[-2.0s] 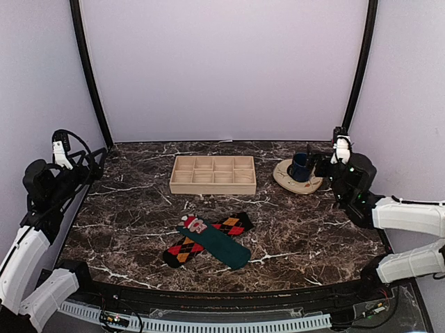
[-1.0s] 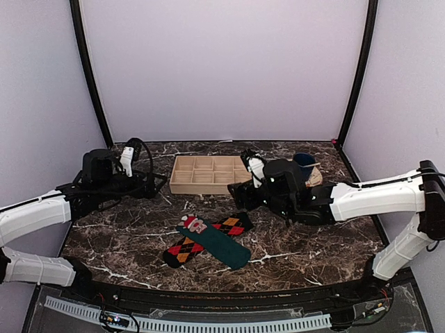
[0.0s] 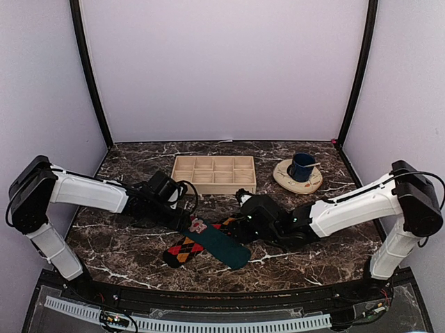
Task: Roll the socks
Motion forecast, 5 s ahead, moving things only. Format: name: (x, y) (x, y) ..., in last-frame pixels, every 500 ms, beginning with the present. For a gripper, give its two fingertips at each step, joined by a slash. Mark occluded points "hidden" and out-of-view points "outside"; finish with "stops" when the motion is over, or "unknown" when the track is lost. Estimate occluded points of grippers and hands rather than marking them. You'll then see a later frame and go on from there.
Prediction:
green Christmas sock: (216, 242) (216, 242) (216, 242) (204, 228) (182, 213) (160, 222) (152, 225) stops
black argyle sock: (207, 239) (207, 239) (207, 239) (211, 237) (217, 234) (221, 235) (222, 236) (222, 236) (222, 236) (224, 235) (231, 235)
left gripper: (193, 221)/(186, 231) (191, 221)/(187, 229) (190, 219)/(186, 226) (176, 204)/(173, 212) (153, 190)/(149, 200) (134, 206)/(126, 214) (129, 205)/(119, 212) (165, 213)/(158, 223) (190, 231)/(184, 243) (196, 240)/(190, 251) (209, 237)/(204, 245)
right gripper: (229, 225)/(237, 241) (230, 225)/(236, 238) (232, 225)/(236, 236) (239, 224)/(241, 234) (248, 225)/(249, 235) (255, 234)/(256, 245) (255, 233)/(258, 245) (254, 223)/(262, 239) (252, 229)/(259, 243) (255, 233)/(261, 244) (261, 243)/(265, 253)

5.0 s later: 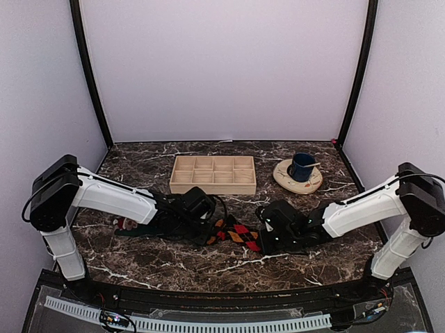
black argyle sock: (231, 235) (231, 236) (234, 239) (234, 240) (234, 240) (235, 241) (227, 235) (219, 220) (233, 216) (266, 243) (268, 243)
left gripper: (209, 237)/(204, 245) (210, 236)/(204, 244) (202, 238)/(198, 247) (200, 239)/(196, 248) (201, 239)/(197, 249) (202, 240)/(199, 250) (200, 230)/(196, 239) (196, 215)/(190, 224) (198, 210)/(191, 218) (216, 225)/(208, 233) (246, 240)/(239, 249)
right gripper: (261, 243)/(265, 253) (257, 243)/(264, 257) (237, 231)/(243, 244) (222, 222)/(226, 234) (220, 229)/(224, 239) (217, 231)/(221, 242) (211, 221)/(215, 230) (214, 204)/(216, 214) (245, 209)/(243, 220) (282, 248)/(280, 257) (298, 251)/(297, 264)

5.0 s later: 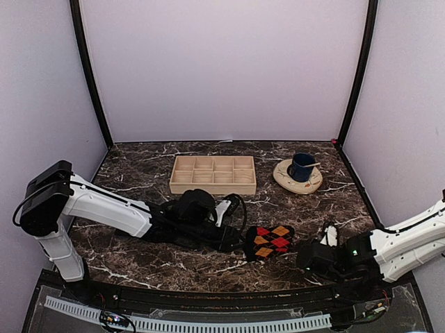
left gripper: (245, 241)/(238, 249) (255, 233)/(248, 244) (247, 230)/(240, 238) (251, 229)/(244, 236) (253, 229)/(246, 237) (255, 230)/(248, 239) (259, 226)/(254, 236) (261, 232)/(255, 241) (256, 240)/(250, 250) (252, 244)/(246, 254) (252, 248)/(246, 256)
right gripper: (299, 252)/(298, 264) (284, 244)/(284, 258) (287, 242)/(286, 257) (288, 243)/(286, 257) (289, 245)/(289, 259) (290, 241)/(289, 252) (288, 239)/(289, 250) (289, 238)/(289, 249) (287, 238)/(287, 249) (283, 238)/(284, 249) (280, 239)/(282, 249)

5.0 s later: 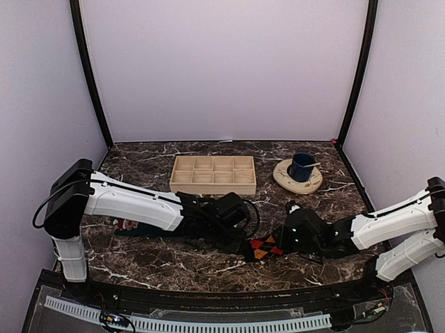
black argyle sock: (267, 246) (268, 246) (268, 246) (263, 246) (253, 245) (239, 243) (225, 239) (216, 236) (217, 234) stops
left gripper: (252, 248)/(245, 256) (256, 249)/(249, 258) (261, 250)/(253, 260) (252, 247)/(246, 256) (239, 236)/(233, 245) (229, 226)/(222, 234) (221, 219)/(215, 226) (221, 214)/(214, 221) (225, 213)/(218, 219) (224, 199)/(215, 205) (207, 214)/(196, 221)
right gripper: (280, 239)/(282, 249) (282, 238)/(283, 249) (282, 240)/(284, 251) (280, 244)/(281, 254) (271, 250)/(271, 260) (254, 254)/(256, 264) (232, 253)/(235, 264) (214, 250)/(218, 262) (207, 247)/(212, 260) (206, 239)/(211, 253) (229, 255)/(243, 268)

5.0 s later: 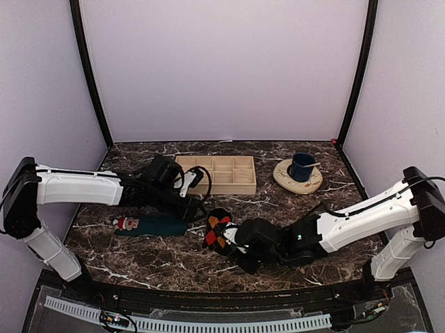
left gripper: (207, 214)/(196, 221) (203, 220)/(192, 229) (201, 225)/(191, 232) (200, 224)/(191, 232) (201, 225)/(191, 233) (202, 230)/(193, 239) (208, 240)/(197, 249) (211, 241)/(202, 250) (216, 243)/(206, 252) (220, 247)/(210, 255) (222, 249)/(214, 257)
right gripper: (229, 255)/(243, 268) (223, 259)/(237, 272) (217, 253)/(231, 267) (213, 248)/(229, 262) (213, 244)/(229, 257) (216, 238)/(233, 247) (218, 238)/(227, 244) (216, 241)/(223, 246) (219, 244)/(226, 249) (220, 244)/(228, 250) (222, 245)/(229, 250)

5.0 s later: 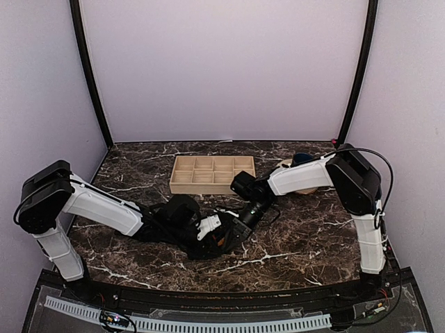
left gripper: (222, 249)/(214, 257) (224, 251)/(215, 258) (224, 251)/(215, 258) (226, 250)/(217, 257) (225, 247)/(217, 255) (221, 245)/(214, 252) (220, 246)/(212, 252) (211, 243)/(202, 250) (208, 243)/(199, 252) (204, 244)/(195, 252) (204, 245)/(195, 253)
right gripper: (222, 245)/(229, 250) (225, 246)/(232, 251) (225, 245)/(232, 250) (226, 241)/(234, 246) (228, 234)/(236, 240) (230, 228)/(240, 235) (235, 228)/(247, 234) (229, 244)/(242, 251) (218, 253)/(231, 261) (209, 257)/(223, 267) (207, 257)/(220, 268)

